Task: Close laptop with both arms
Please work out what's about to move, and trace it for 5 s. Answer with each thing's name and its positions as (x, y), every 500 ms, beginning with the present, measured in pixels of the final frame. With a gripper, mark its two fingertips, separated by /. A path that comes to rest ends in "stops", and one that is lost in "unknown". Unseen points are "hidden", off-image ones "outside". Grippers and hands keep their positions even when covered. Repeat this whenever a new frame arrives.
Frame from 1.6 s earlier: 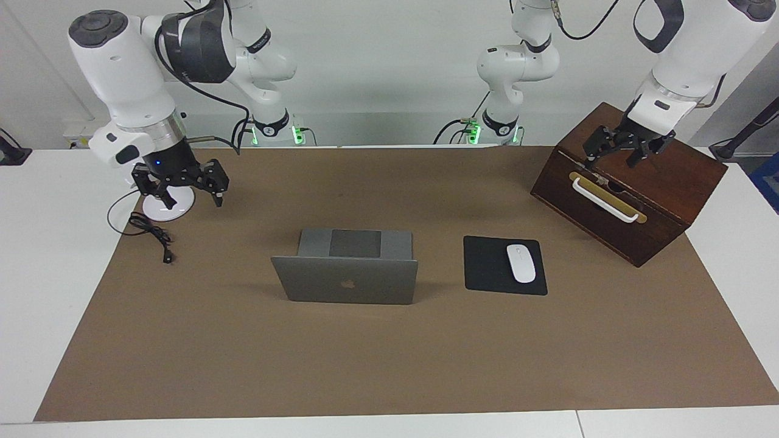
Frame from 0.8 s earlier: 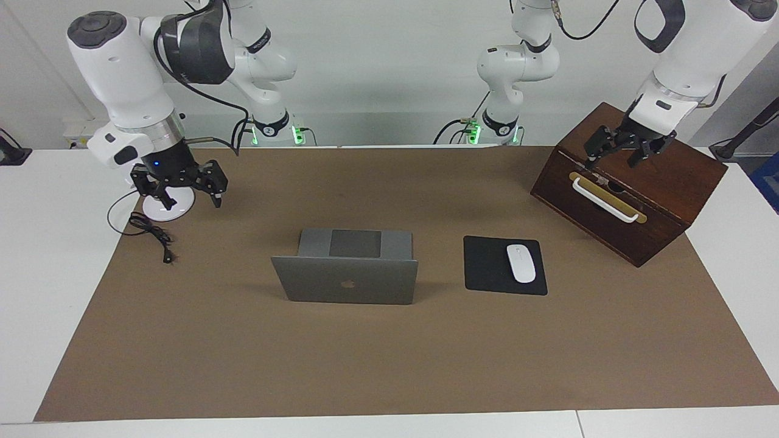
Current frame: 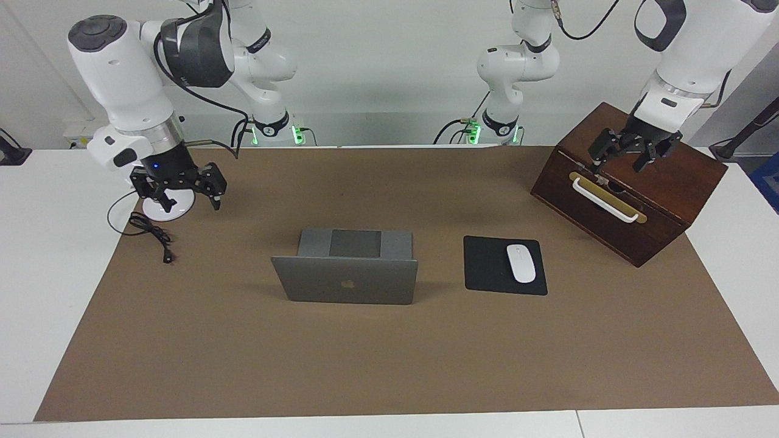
robot's left gripper: (596, 170)/(635, 168) (601, 174)/(624, 172) (605, 175)/(605, 175) (574, 191)/(575, 191) (519, 207)/(520, 207) (474, 209)/(474, 209) (440, 214)/(440, 214) (420, 220)/(420, 221) (408, 229)/(408, 229) (406, 234)/(406, 234) (405, 240)/(405, 241)
robot's right gripper: (171, 209)/(216, 207) (171, 209)/(216, 207) (170, 213)/(210, 211) (184, 247)/(186, 247) (200, 300)/(201, 300) (278, 306)/(278, 306) (306, 299)/(306, 299) (330, 290)/(330, 290) (340, 290)/(341, 290) (335, 289)/(335, 289) (327, 275)/(328, 275)

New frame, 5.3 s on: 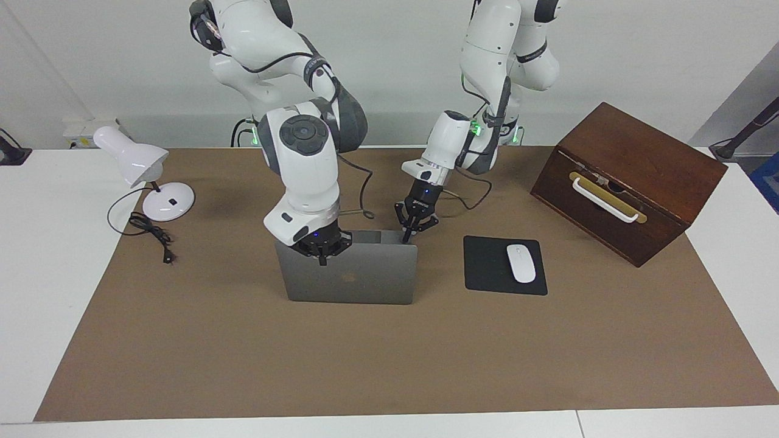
robot's right gripper: (321, 262)/(321, 262) (304, 243)/(304, 243) (298, 245)/(299, 245) (302, 253)/(302, 253) (306, 262)/(306, 262) (309, 269)/(309, 269) (311, 275)/(311, 275) (311, 275)/(312, 275) (311, 275)/(311, 275) (302, 268)/(303, 268) (246, 276)/(246, 276)

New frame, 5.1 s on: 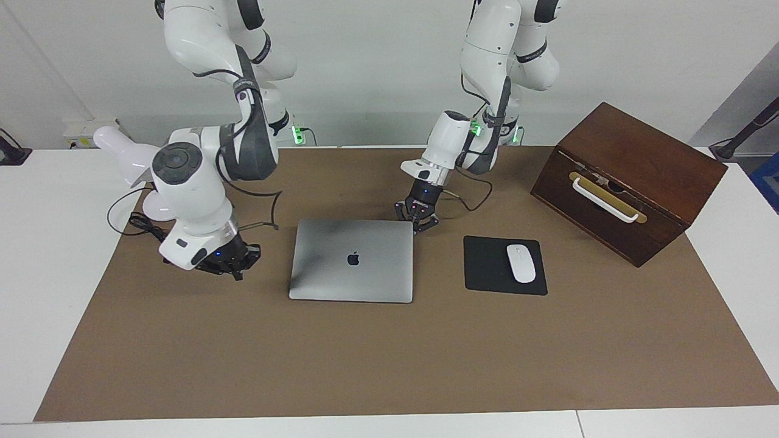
robot's left gripper: (405, 242)/(405, 242) (412, 238)/(412, 239) (428, 222)/(428, 223) (448, 211)/(448, 212) (488, 200)/(489, 200) (523, 194)/(550, 197) (577, 182)/(614, 181) (594, 167)/(632, 165) (588, 161)/(625, 159) stops
robot's right gripper: (235, 277)/(236, 277) (165, 247)/(197, 243) (159, 180)/(205, 179) (165, 164)/(210, 164) stops

